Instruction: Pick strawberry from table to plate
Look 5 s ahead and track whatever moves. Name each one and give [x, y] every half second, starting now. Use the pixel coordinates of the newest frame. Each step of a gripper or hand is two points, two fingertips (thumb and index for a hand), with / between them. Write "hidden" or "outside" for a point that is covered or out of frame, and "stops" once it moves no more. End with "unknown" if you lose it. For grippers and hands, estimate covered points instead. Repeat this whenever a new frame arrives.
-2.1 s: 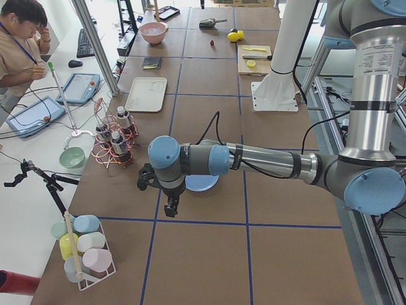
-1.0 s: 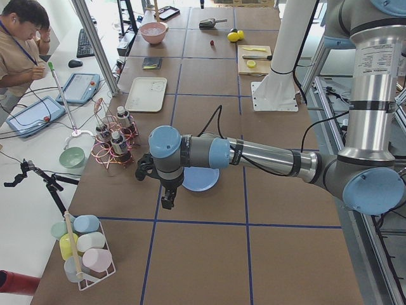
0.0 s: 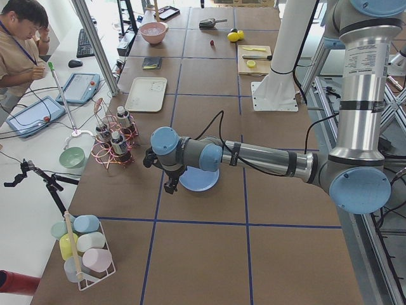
blue plate: [199, 173] [199, 173] [199, 173] [199, 173] [199, 173] [204, 161] [206, 129] [205, 112] [204, 102] [204, 93] [203, 92]
left gripper: [168, 193]/[173, 189] [174, 197]/[178, 194] [179, 201]/[184, 198] [183, 201]/[187, 198] [186, 200]/[190, 198] [189, 184]/[192, 183] [191, 148]/[194, 147] [194, 127]/[197, 126] [197, 114]/[200, 113] [200, 103]/[202, 102] [200, 102]/[203, 101]

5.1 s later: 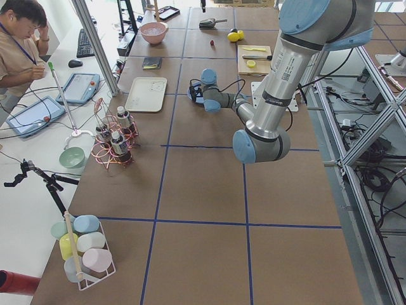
red strawberry: [212, 43] [212, 43] [212, 43] [212, 43] [212, 43] [212, 42] [211, 41] [210, 54] [209, 68] [210, 83] [208, 86]
left gripper: [200, 102]/[203, 101] [200, 101]/[203, 100] [200, 100]/[204, 98] [200, 99]/[204, 97] [200, 99]/[204, 97] [199, 99]/[204, 98] [199, 100]/[203, 98] [197, 117]/[200, 115] [194, 134]/[196, 132] [188, 151]/[192, 148] [188, 151]/[191, 149]
right gripper: [204, 12]/[204, 10] [206, 24]/[207, 21] [209, 35]/[209, 32] [211, 45]/[211, 41] [212, 45]/[212, 43] [212, 44]/[212, 42] [211, 43]/[211, 41] [209, 56]/[210, 54] [208, 70]/[210, 68] [209, 85]/[210, 82] [207, 88]/[209, 86]
hand on the right: [39, 29]/[39, 25] [45, 33]/[46, 31] [51, 36]/[54, 38] [54, 38]/[57, 40] [39, 25]/[36, 20] [41, 27]/[39, 24] [43, 30]/[42, 27] [50, 42]/[48, 44] [54, 51]/[52, 56] stops

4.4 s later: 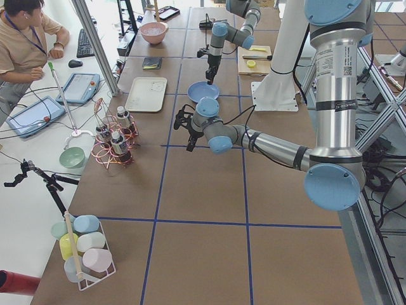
red strawberry: [210, 83] [208, 86] [206, 89] [204, 90] stops
left gripper: [188, 151]/[192, 148] [188, 151]/[191, 149] [188, 152]/[191, 149] [188, 152]/[191, 149] [188, 152]/[191, 149] [188, 152]/[191, 150] [188, 152]/[191, 150] [188, 154]/[191, 151] [189, 156]/[192, 153] [184, 177]/[187, 174] [184, 197]/[187, 194]
right gripper: [209, 85]/[211, 82] [207, 88]/[209, 85] [205, 91]/[207, 89] [204, 92]/[206, 90] [202, 92]/[204, 90] [202, 93]/[204, 90] [201, 94]/[204, 91] [200, 89]/[203, 86] [199, 83]/[202, 79] [200, 54]/[201, 50] [203, 30]/[204, 27]
hand on the left: [41, 68]/[43, 72] [42, 68]/[44, 72] [44, 68]/[46, 72] [44, 68]/[46, 72] [44, 68]/[46, 72] [44, 68]/[46, 72] [44, 68]/[46, 72] [44, 68]/[46, 72] [44, 68]/[46, 72] [38, 61]/[41, 65] [32, 40]/[32, 42]

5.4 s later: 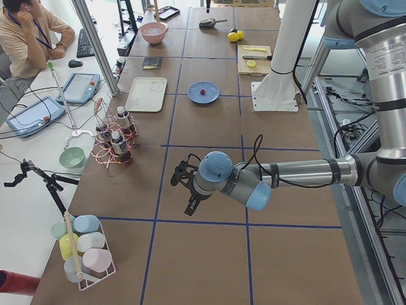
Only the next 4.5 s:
left gripper: [187, 215]/[191, 211] [194, 214]/[197, 210] [200, 214]/[203, 210] [194, 216]/[197, 213] [184, 219]/[187, 215] [181, 219]/[184, 215] [178, 219]/[180, 214] [175, 218]/[178, 214] stops
hand on the left: [27, 12]/[22, 11] [28, 13]/[23, 12] [29, 14]/[24, 12] [29, 15]/[25, 13] [29, 15]/[25, 13] [29, 15]/[25, 12] [29, 15]/[25, 12] [27, 14]/[22, 11] [21, 13]/[17, 10] [16, 12]/[12, 8]

